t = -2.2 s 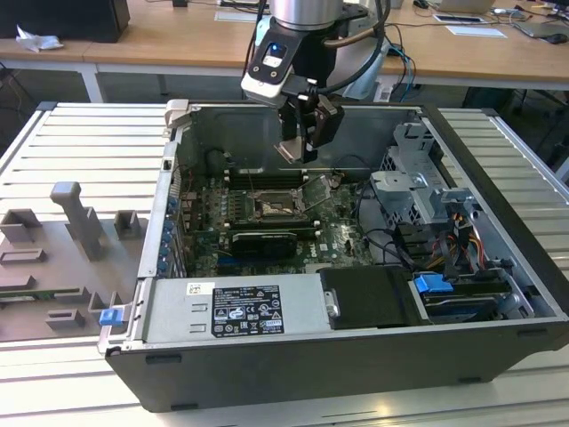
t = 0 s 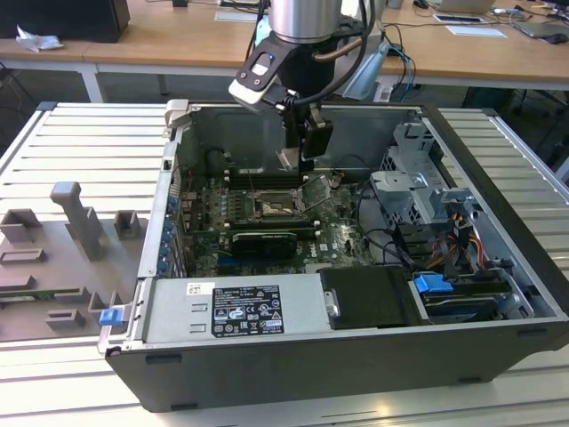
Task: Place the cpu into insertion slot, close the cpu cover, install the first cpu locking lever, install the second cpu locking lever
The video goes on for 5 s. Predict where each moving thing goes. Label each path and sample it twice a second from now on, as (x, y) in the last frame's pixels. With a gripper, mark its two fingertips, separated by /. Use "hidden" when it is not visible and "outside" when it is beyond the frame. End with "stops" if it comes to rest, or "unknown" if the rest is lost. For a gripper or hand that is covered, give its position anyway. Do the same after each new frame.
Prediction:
square silver CPU: (295, 158) (295, 159) (295, 159) (295, 160) (295, 161) (295, 162) (295, 163) (295, 164) (295, 164) (295, 166) (295, 171)
gripper: (304, 172)/(294, 152) (304, 172)/(294, 153) (304, 173)/(294, 153) (304, 173)/(294, 153) (303, 173)/(294, 153) (303, 174)/(294, 155) (302, 177)/(295, 157) (302, 178)/(295, 158) (302, 178)/(295, 158) (301, 179)/(295, 159) (300, 184)/(294, 164)

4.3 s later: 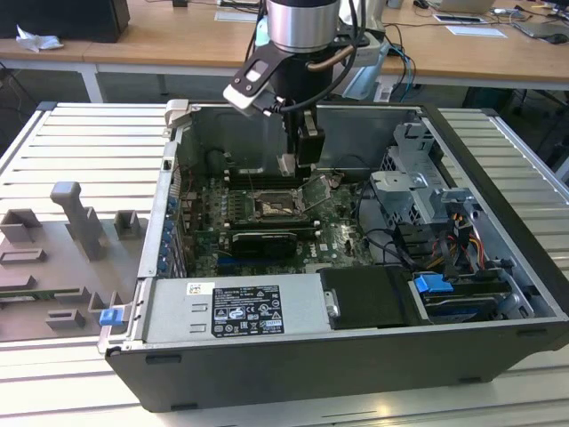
square silver CPU: (295, 165) (295, 169) (295, 174) (295, 179) (295, 180) (294, 180) (292, 181) (290, 182) (289, 185) stops
gripper: (302, 178)/(295, 158) (301, 182)/(295, 162) (299, 187)/(295, 167) (297, 194)/(296, 174) (297, 194)/(295, 174) (296, 194)/(295, 174) (295, 195)/(294, 175) (291, 196)/(291, 177) (290, 200)/(289, 180) stops

